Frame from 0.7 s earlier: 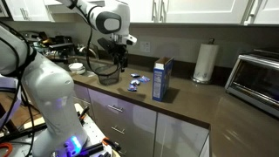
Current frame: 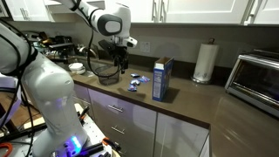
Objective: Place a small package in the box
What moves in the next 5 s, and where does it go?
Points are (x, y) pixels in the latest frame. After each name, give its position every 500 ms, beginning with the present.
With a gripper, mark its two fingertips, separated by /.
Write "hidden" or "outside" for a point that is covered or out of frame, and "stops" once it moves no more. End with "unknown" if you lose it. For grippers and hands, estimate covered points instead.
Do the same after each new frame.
small blue snack packet: (133, 88) (133, 88) (133, 88) (133, 88) (133, 88) (133, 88) (133, 88) (131, 88) (127, 87) (125, 80) (128, 69)
gripper: (122, 74)/(116, 67) (127, 80)/(119, 76) (136, 81)/(127, 79) (141, 85)/(131, 82) (141, 87)/(132, 84) (140, 87)/(133, 84) (137, 88)/(129, 83) (131, 91)/(125, 87) (126, 90)/(124, 88) (124, 84)/(122, 83) (128, 71)/(126, 71)

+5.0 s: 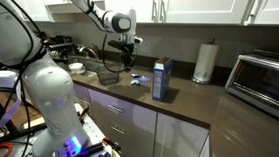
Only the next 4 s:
small blue snack packet: (128, 69) (134, 60) (142, 54) (150, 49) (154, 51) (159, 53) (162, 55) hidden hidden
gripper: (128, 71)/(126, 71) (134, 61)/(133, 61) (144, 53)/(142, 52) (150, 51)/(149, 51) (155, 53)/(154, 53) (158, 54)/(158, 54) (162, 55)/(161, 54) (164, 56)/(161, 54) (158, 54)/(154, 51)

